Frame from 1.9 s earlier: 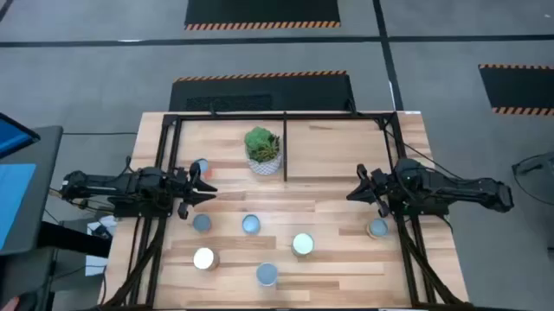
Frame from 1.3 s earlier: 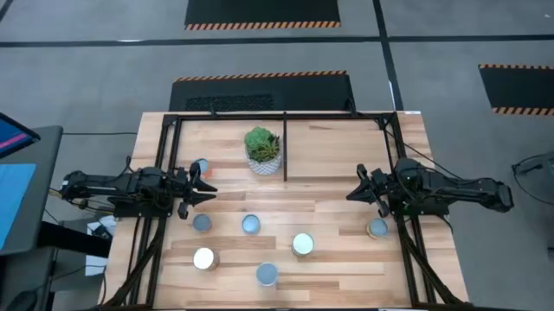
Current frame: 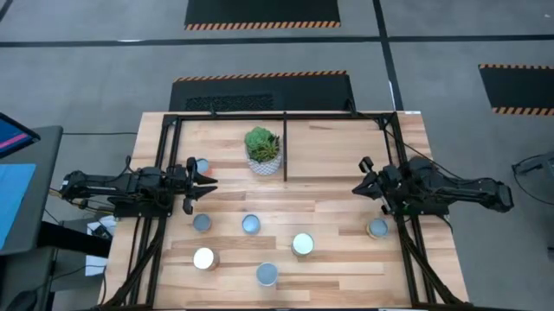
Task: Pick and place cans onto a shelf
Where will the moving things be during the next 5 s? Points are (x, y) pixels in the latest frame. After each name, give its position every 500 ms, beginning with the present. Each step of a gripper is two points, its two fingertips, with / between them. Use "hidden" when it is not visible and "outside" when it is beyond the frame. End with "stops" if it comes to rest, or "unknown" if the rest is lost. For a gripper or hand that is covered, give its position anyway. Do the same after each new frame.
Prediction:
robot's left gripper: (218, 182)/(217, 187) (214, 171)/(214, 176) (196, 158)/(198, 164) (209, 159)/(211, 165) (237, 138)/(239, 144) (259, 140)/(260, 145) (249, 151)/(251, 157) (222, 155)/(224, 159) (203, 153)/(207, 157) stops
robot's right gripper: (354, 192)/(353, 190) (351, 175)/(351, 172) (361, 169)/(360, 166) (364, 162)/(364, 159) (360, 162)/(359, 159) (357, 163)/(357, 160) (356, 164)/(356, 161) (351, 171)/(350, 168) (322, 183)/(321, 180) (315, 231)/(314, 229) (297, 261)/(296, 258)

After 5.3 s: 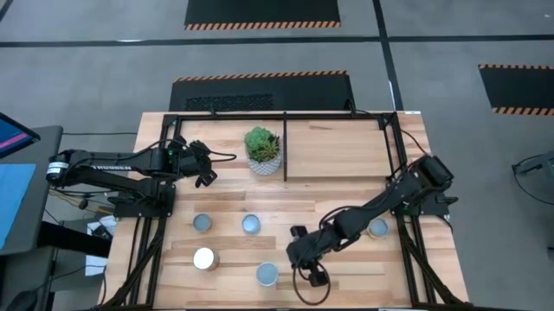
green can with silver lid: hidden hidden (299, 216) (299, 215) (299, 215) (299, 215) (301, 212) (303, 185) (302, 155) (298, 142) (298, 144)
robot's right gripper: (294, 271)/(293, 268) (297, 244)/(297, 243) (297, 235)/(297, 232) (298, 232)/(297, 222) (303, 228)/(303, 219) (302, 228)/(302, 221) (302, 220)/(302, 220) (303, 194)/(303, 194) (304, 158)/(304, 158) (299, 142)/(299, 141) (298, 147)/(298, 146)

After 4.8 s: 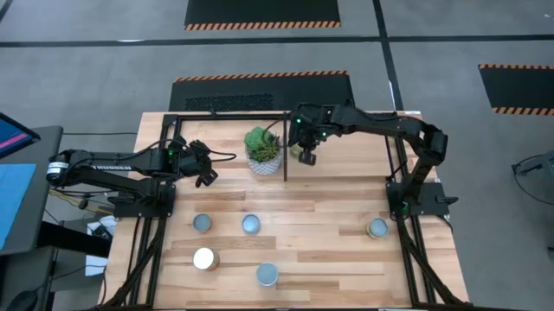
robot's left gripper: (204, 153)/(207, 157) (204, 153)/(207, 157) (204, 153)/(207, 157) (206, 161)/(209, 165) (206, 161)/(209, 165) (206, 161)/(209, 165) (206, 161)/(209, 165) (206, 161)/(209, 165) (207, 160)/(211, 163) (212, 155)/(215, 160) (207, 166)/(210, 170)
robot's right gripper: (298, 145)/(298, 145) (297, 148)/(298, 144) (296, 147)/(297, 142) (297, 137)/(298, 132) (294, 142)/(296, 137) (306, 150)/(308, 145) (316, 177)/(318, 172) (313, 199)/(314, 193) (326, 206)/(327, 201) (325, 200)/(328, 195) (328, 195)/(330, 191)

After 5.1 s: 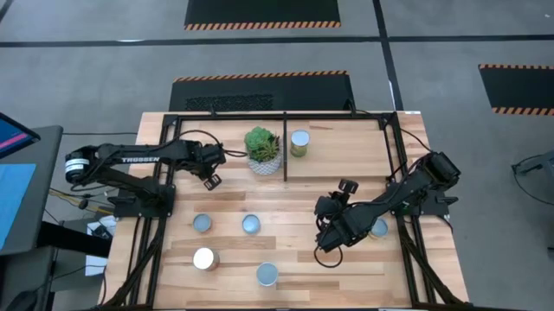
orange can with silver lid: hidden hidden hidden (235, 182) (267, 189) hidden hidden hidden (306, 194) stops
brown can with white lid: (206, 259) (206, 259) (206, 259) (206, 259) (206, 259) (206, 259) (206, 259) (206, 259) (206, 259) (206, 259) (221, 251)
robot's left gripper: (205, 167)/(207, 171) (203, 172)/(206, 176) (210, 181)/(210, 181) (234, 189)/(234, 189) (273, 195)/(273, 195) (295, 204)/(295, 204) (305, 199)/(304, 201) (290, 185)/(288, 192) (240, 189)/(240, 197) (191, 223)/(193, 230) (197, 266)/(197, 267)
robot's right gripper: (328, 195)/(330, 190) (328, 195)/(330, 191) (332, 193)/(334, 189) (346, 193)/(348, 189) (348, 195)/(351, 190) (350, 200)/(353, 195) (352, 205)/(355, 200) (352, 207)/(355, 202) (348, 209)/(351, 204) (343, 195)/(347, 191) (341, 190)/(344, 186)

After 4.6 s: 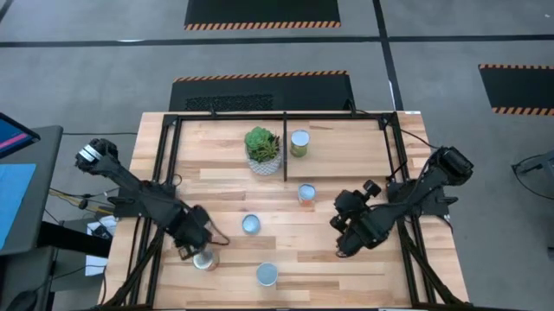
brown can with white lid: (206, 259) (224, 249) (243, 239) (250, 235) (275, 234) (281, 233) (281, 233) (293, 236) (309, 240) stops
small can with shiny bluish lid: (251, 225) (255, 220) (258, 215) (260, 213) (260, 213) (260, 213) hidden hidden (260, 213) stops
robot's left gripper: (180, 232)/(183, 239) (211, 253)/(211, 254) (190, 234)/(190, 234) (186, 224)/(186, 224) (216, 221)/(216, 221) (250, 216)/(250, 216) (264, 226)/(264, 226) (294, 227)/(294, 227) (253, 194)/(253, 194) (236, 186)/(236, 186) (229, 184)/(229, 184)
robot's right gripper: (342, 193)/(345, 189) (341, 190)/(345, 186) (343, 188)/(347, 184) (343, 188)/(346, 184) (343, 189)/(347, 185) (344, 189)/(347, 185) (344, 189)/(348, 185) (344, 191)/(348, 187) (343, 193)/(346, 189) (319, 206)/(321, 201) (314, 233)/(313, 228)

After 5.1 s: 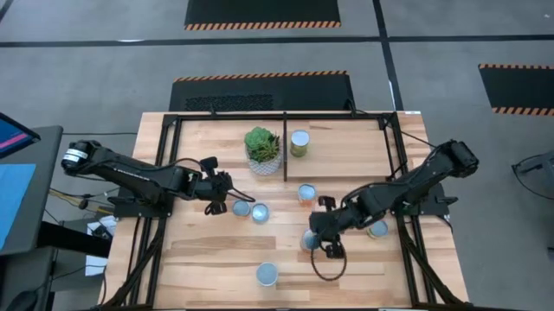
robot's right gripper: (314, 238)/(313, 232) (311, 234)/(310, 229) (311, 236)/(311, 230) (311, 234)/(310, 229) (313, 238)/(313, 232) (316, 237)/(315, 231) (315, 233)/(315, 233) (316, 213)/(316, 213) (319, 178)/(319, 178) (319, 154)/(319, 154) (325, 138)/(325, 138)

